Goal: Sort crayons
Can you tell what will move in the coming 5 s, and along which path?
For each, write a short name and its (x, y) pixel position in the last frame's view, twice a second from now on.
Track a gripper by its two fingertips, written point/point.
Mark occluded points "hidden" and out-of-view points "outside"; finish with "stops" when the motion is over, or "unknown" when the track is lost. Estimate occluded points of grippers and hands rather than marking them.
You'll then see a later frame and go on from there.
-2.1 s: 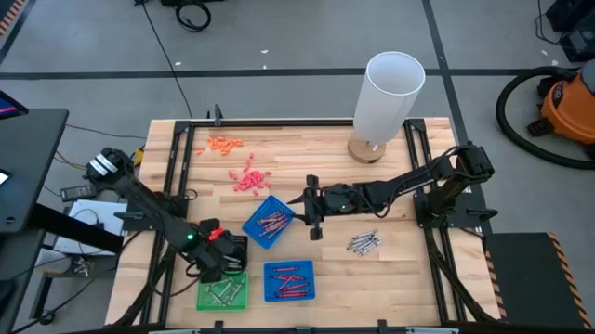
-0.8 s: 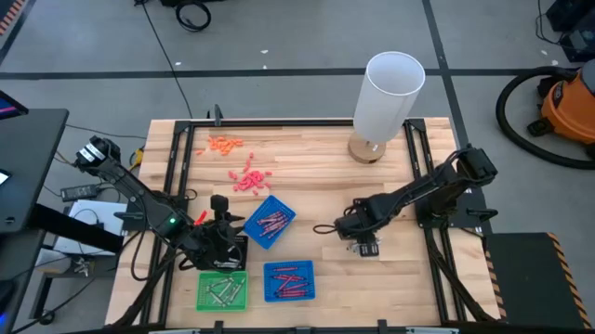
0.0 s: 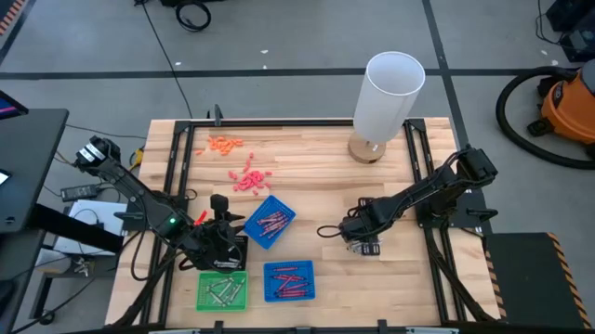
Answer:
robot's left gripper: (245, 217)/(245, 226) (245, 217)/(245, 226) (245, 217)/(245, 226) (246, 218)/(246, 226) (246, 218)/(246, 227) (246, 217)/(246, 228) (248, 219)/(249, 233) (269, 217)/(269, 232) (283, 208)/(282, 223) (285, 210)/(284, 216) (280, 216)/(280, 219)
robot's right gripper: (364, 236)/(364, 227) (363, 233)/(363, 224) (363, 235)/(363, 227) (363, 233)/(363, 229) (355, 224)/(355, 223) (332, 225)/(332, 224) (308, 234)/(308, 233) (280, 221)/(280, 219) (278, 219)/(278, 217) (278, 217)/(278, 214) (279, 218)/(278, 210)

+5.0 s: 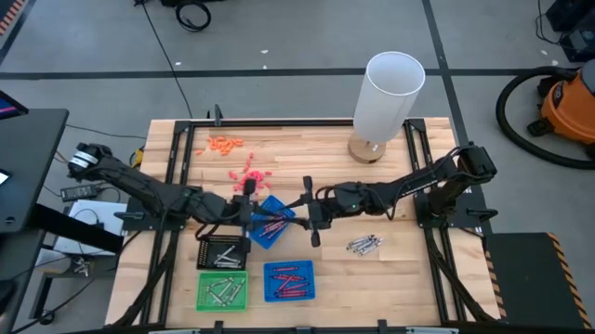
white crayon: (278, 213) hidden hidden (226, 254) hidden hidden hidden hidden hidden hidden hidden
robot's left gripper: (280, 216)/(280, 219) (259, 230)/(258, 233) (233, 241)/(233, 243) (224, 247)/(224, 249) (220, 250)/(221, 254) (231, 247)/(230, 258) (241, 232)/(240, 243) (245, 225)/(244, 236) stops
robot's right gripper: (279, 218)/(278, 210) (285, 218)/(284, 210) (291, 220)/(290, 212) (293, 220)/(292, 213) (299, 224)/(298, 216) (337, 234)/(335, 227) (356, 247)/(355, 239) (367, 258)/(365, 251) (373, 258)/(371, 251) (372, 256)/(372, 254) (365, 256)/(364, 256)

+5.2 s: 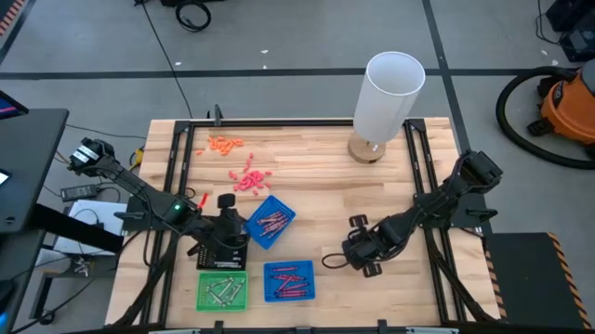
white crayon: hidden hidden (299, 224) (287, 219) (284, 217) (277, 220) (267, 225) hidden hidden hidden hidden
robot's left gripper: (249, 222)/(249, 234) (258, 222)/(257, 237) (278, 216)/(278, 231) (284, 211)/(284, 226) (287, 211)/(286, 219) (287, 214)/(287, 216) (281, 224)/(280, 227) (254, 249)/(253, 252) (231, 276)/(231, 278) (225, 285)/(224, 288) (227, 283)/(226, 290)
robot's right gripper: (355, 250)/(354, 249) (330, 235)/(330, 234) (298, 223)/(298, 222) (287, 218)/(287, 216) (286, 217)/(286, 216) (285, 218)/(284, 214) (290, 219)/(290, 212) (294, 215)/(294, 208) stops

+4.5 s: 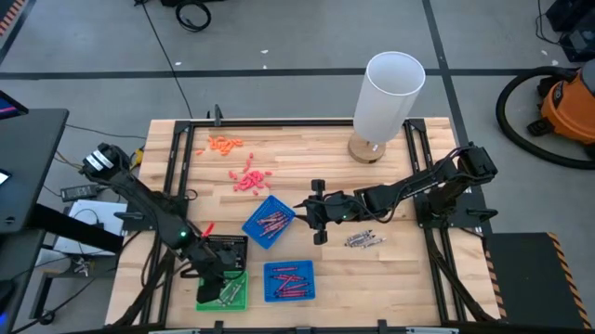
gray crayon: (359, 236) (359, 236) (359, 236) hidden hidden hidden hidden hidden hidden (308, 218) (299, 216)
robot's left gripper: (225, 285)/(224, 288) (227, 283)/(226, 290) (244, 266)/(241, 273) (259, 248)/(255, 255) (262, 238)/(259, 246) (262, 238)/(259, 246) (262, 238)/(259, 246) (261, 238)/(259, 246) (263, 231)/(262, 239) (264, 229)/(263, 238) (269, 215)/(269, 229)
robot's right gripper: (294, 215)/(294, 208) (294, 215)/(294, 207) (311, 217)/(311, 210) (345, 223)/(345, 217) (360, 235)/(359, 229) (355, 238)/(354, 232) (354, 234)/(354, 228) (352, 231)/(352, 228) (334, 220)/(334, 219) (308, 219)/(308, 217) (288, 211)/(288, 210)

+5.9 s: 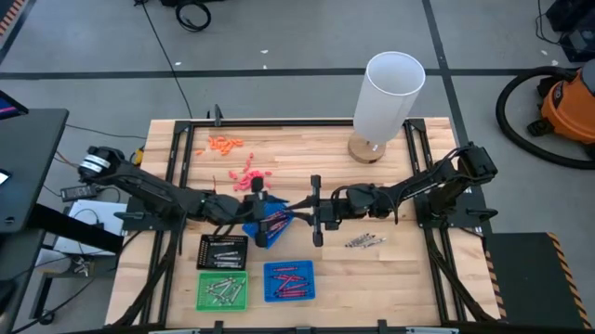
gray crayon: (283, 211) (281, 210) (280, 210) (275, 213) (266, 221) hidden hidden hidden hidden hidden hidden
robot's left gripper: (289, 202)/(290, 216) (292, 202)/(293, 212) (292, 207)/(293, 208) (287, 208)/(287, 210) (267, 224)/(267, 226) (250, 242)/(250, 244) (233, 249)/(233, 251) (231, 250)/(231, 252) (223, 250)/(223, 253) (221, 250)/(221, 257) (239, 247)/(238, 254)

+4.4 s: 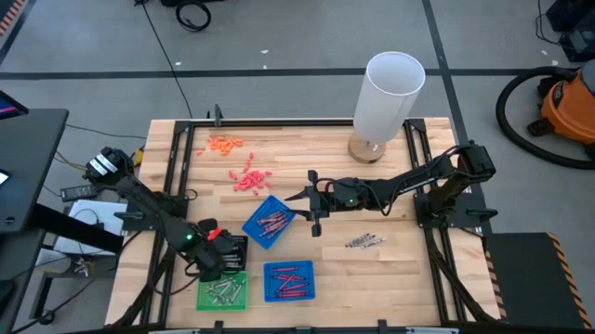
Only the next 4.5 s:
robot's left gripper: (220, 249)/(220, 256) (235, 250)/(234, 257) (248, 232)/(247, 239) (251, 222)/(250, 228) (253, 209)/(253, 215) stops
robot's right gripper: (285, 210)/(284, 201) (285, 210)/(285, 201) (292, 214)/(291, 205) (320, 226)/(319, 218) (348, 245)/(346, 238) (347, 249)/(346, 243) (348, 246)/(347, 240) (352, 238)/(351, 232) (357, 236)/(356, 232) (355, 231)/(354, 230)

